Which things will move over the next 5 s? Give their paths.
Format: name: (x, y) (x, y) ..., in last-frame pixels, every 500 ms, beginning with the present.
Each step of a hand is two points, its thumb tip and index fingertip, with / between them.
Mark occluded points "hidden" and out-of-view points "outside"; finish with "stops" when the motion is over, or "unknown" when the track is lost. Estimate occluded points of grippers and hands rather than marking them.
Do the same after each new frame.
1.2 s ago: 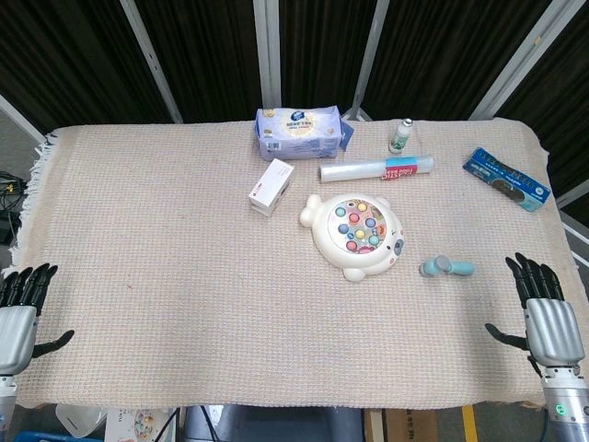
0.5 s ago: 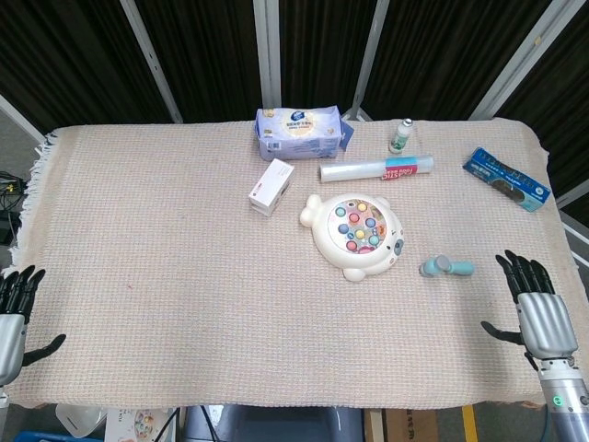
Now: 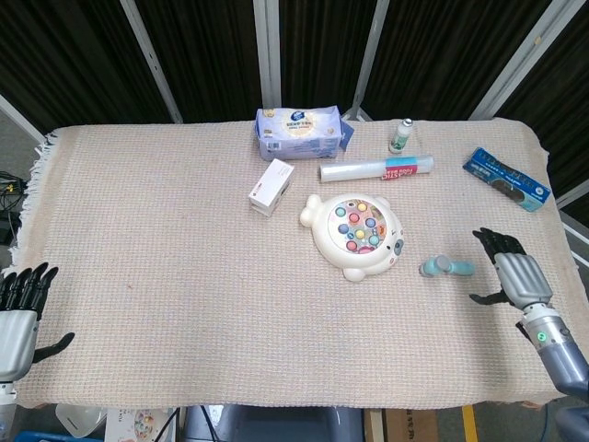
teal toy hammer: (445, 267) (445, 267) (445, 267) (445, 268) (446, 266) (443, 260) (420, 241) (386, 231) (386, 232) (387, 231) (397, 232)
left robot hand: (74, 333)/(57, 268) (75, 332)/(62, 266) (76, 332)/(63, 266) (75, 332)/(62, 266) (76, 332)/(63, 266) (78, 332)/(65, 265) (81, 328)/(70, 262) stops
right robot hand: (470, 296)/(473, 231) (446, 278)/(442, 240) (444, 274)/(437, 256) (442, 274)/(438, 258) (444, 271)/(442, 255) (441, 265)/(439, 249) (419, 247)/(415, 230) (387, 235)/(381, 218) (387, 236)/(380, 218) (388, 235)/(381, 217) (398, 237)/(392, 220)

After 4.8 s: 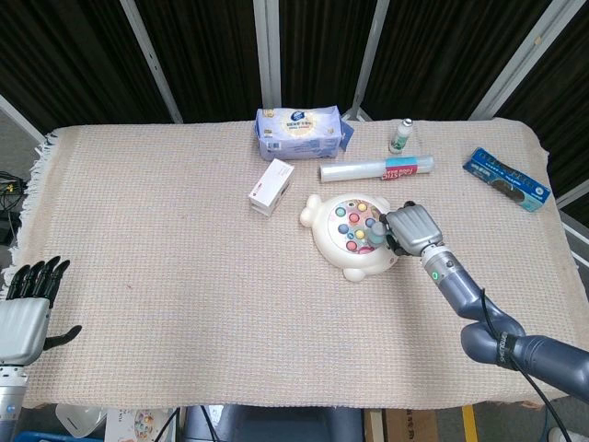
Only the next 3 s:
teal toy hammer: (387, 232) (413, 233) (431, 245) (442, 252) (446, 255) stops
right robot hand: (387, 237)/(381, 219) (414, 239)/(409, 221) (432, 250)/(428, 233) (441, 257)/(438, 240) (446, 260)/(440, 243) (449, 262)/(442, 232) (458, 263)/(452, 223)

